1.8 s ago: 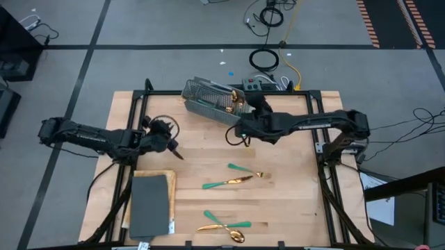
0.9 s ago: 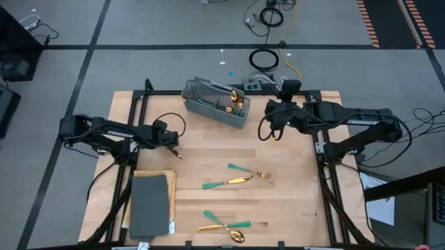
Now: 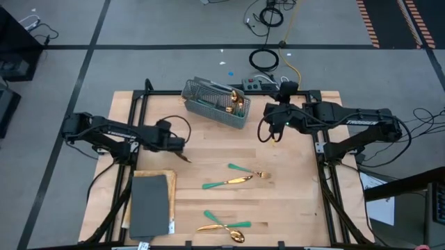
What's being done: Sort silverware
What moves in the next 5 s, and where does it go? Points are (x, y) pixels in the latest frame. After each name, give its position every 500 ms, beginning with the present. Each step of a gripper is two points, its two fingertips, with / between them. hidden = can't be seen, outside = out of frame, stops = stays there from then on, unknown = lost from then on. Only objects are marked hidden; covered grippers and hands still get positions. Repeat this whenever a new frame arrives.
gold knife with green handle: (175, 151) (174, 153) (207, 154) (211, 155) (211, 154) (211, 154) (211, 154) (211, 154) (216, 152) (229, 158) (235, 167)
gold fork with green handle: (250, 171) (250, 171) (250, 171) (250, 170) (250, 170) (250, 170) (250, 170) (250, 170) (256, 160) (264, 145) hidden
robot's left gripper: (163, 133)/(163, 133) (159, 141)/(159, 141) (195, 141)/(195, 141) (194, 136)/(194, 136) (159, 133)/(159, 133) (162, 137)/(162, 137) (163, 136)/(163, 136) stops
robot's right gripper: (268, 103)/(269, 96) (268, 105)/(269, 98) (268, 106)/(270, 99) (234, 138)/(235, 131) (209, 152)/(209, 146) (202, 147)/(204, 141) (204, 148)/(206, 143) (204, 151)/(206, 145) (217, 152)/(217, 151) (227, 158)/(227, 158) (232, 161)/(232, 161)

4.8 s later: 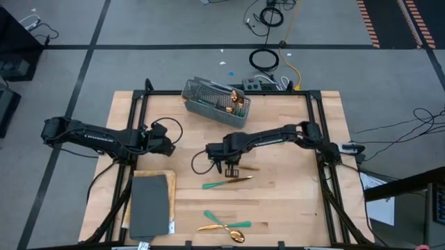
gold knife with green handle: (236, 166) (235, 167) (233, 169) (233, 169) (233, 167) (225, 147) (215, 123) (219, 103) (226, 93) (226, 90) (222, 88)
robot's right gripper: (232, 160)/(232, 160) (229, 168)/(229, 165) (227, 171)/(227, 163) (230, 167)/(230, 163) (228, 165)/(228, 165) (222, 159)/(222, 159) (208, 124)/(208, 124) (211, 98)/(211, 98) (225, 88)/(225, 88) (223, 91)/(223, 91) (222, 94)/(224, 91)

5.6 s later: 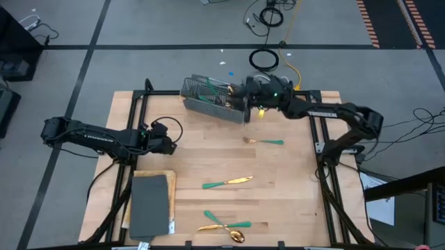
gold fork with green handle: (264, 141) (264, 141) (264, 141) (264, 141) (264, 141) (263, 139) (263, 139) (263, 139) (263, 139) (249, 133) (228, 108)
robot's right gripper: (225, 101)/(225, 97) (217, 126)/(217, 126) (222, 120)/(222, 120) (248, 141)/(248, 141) (257, 146)/(257, 138) (258, 147)/(258, 142) (256, 142)/(256, 142) (255, 141)/(255, 135) (256, 143)/(257, 137) (244, 138)/(244, 138) (215, 103)/(215, 103)

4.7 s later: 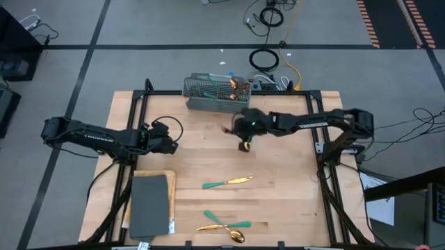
gold fork with green handle: (243, 131) (219, 92) (208, 89) (197, 86) (193, 85) (194, 88) (196, 93) stops
robot's right gripper: (229, 131)/(229, 131) (204, 92)/(204, 92) (185, 83)/(185, 83) (185, 77)/(185, 77) (187, 78)/(187, 77) (188, 78)/(189, 75) (188, 80)/(189, 75) (231, 140)/(228, 133) (227, 178)/(224, 172) (220, 185)/(217, 179) (225, 184)/(223, 178)

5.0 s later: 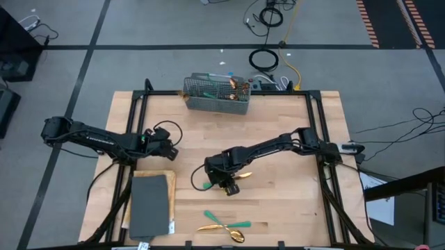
gold knife with green handle: (227, 180) (226, 176) (225, 165) (213, 154) (213, 155) (213, 155) (213, 156) (214, 152) (216, 146) (216, 132) (211, 87)
robot's right gripper: (225, 184)/(223, 178) (225, 174)/(225, 173) (218, 167)/(218, 167) (214, 145)/(214, 145) (217, 157)/(213, 150) (212, 157)/(207, 150) (214, 158)/(211, 154) (215, 158)/(215, 158) (218, 153)/(218, 153) (213, 139)/(213, 139) (206, 88)/(206, 88)

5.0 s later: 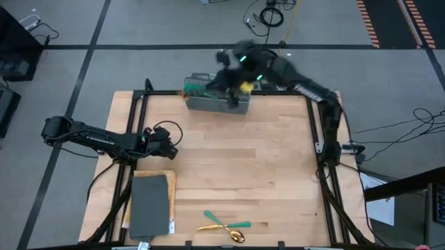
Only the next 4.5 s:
gold knife with green handle: (211, 87) (215, 78) (222, 80) (226, 82) (222, 84) (218, 85) stops
robot's right gripper: (206, 88)/(206, 88) (210, 77)/(210, 77) (223, 76)/(223, 76) (225, 85)/(225, 85) (224, 87)/(224, 85) (226, 87)/(225, 81) (239, 92)/(237, 83) (243, 181)/(240, 173) (233, 219)/(230, 211) (224, 238)/(222, 229)

